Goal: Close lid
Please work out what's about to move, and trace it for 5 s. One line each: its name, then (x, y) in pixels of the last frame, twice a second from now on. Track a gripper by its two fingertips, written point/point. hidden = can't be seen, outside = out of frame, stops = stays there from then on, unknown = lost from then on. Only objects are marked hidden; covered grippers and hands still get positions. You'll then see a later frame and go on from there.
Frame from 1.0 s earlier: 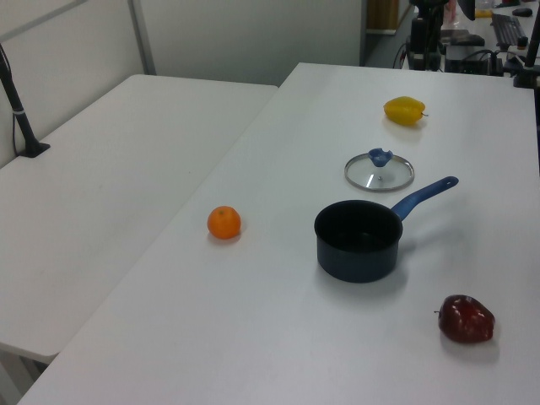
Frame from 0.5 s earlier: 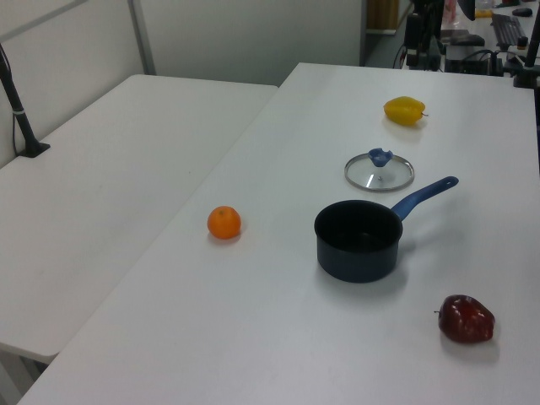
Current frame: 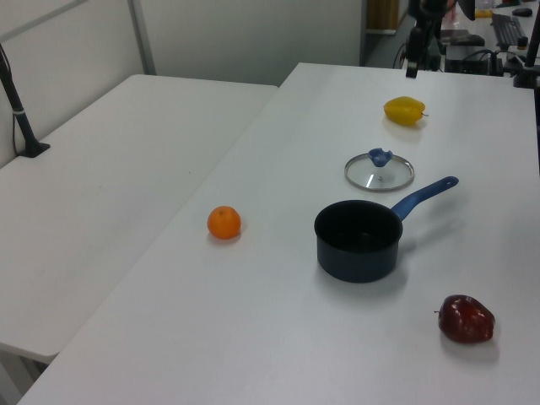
glass lid with blue knob: (380, 170) (380, 170) (380, 170) (380, 170) (379, 170) (378, 167) (367, 150) (354, 143) (350, 177) (352, 210) (356, 221)
gripper: (417, 72)/(409, 86) (409, 117)/(400, 133) (395, 140)/(386, 157) (387, 150)/(378, 167) (381, 155)/(375, 167) (381, 154)/(373, 165) (370, 136)/(362, 146) (356, 124)/(348, 135) (351, 158)/(343, 172) (353, 191)/(345, 207) (357, 200)/(349, 217)

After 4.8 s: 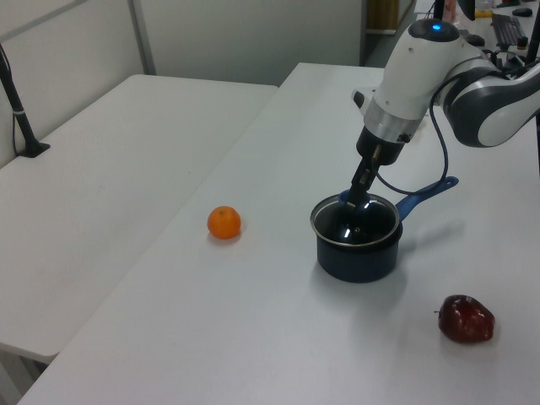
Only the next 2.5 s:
gripper: (355, 197)/(347, 215) (361, 202)/(353, 220) (363, 202)/(354, 221) (364, 187)/(350, 212) (369, 115)/(354, 138) (398, 65)/(391, 84)

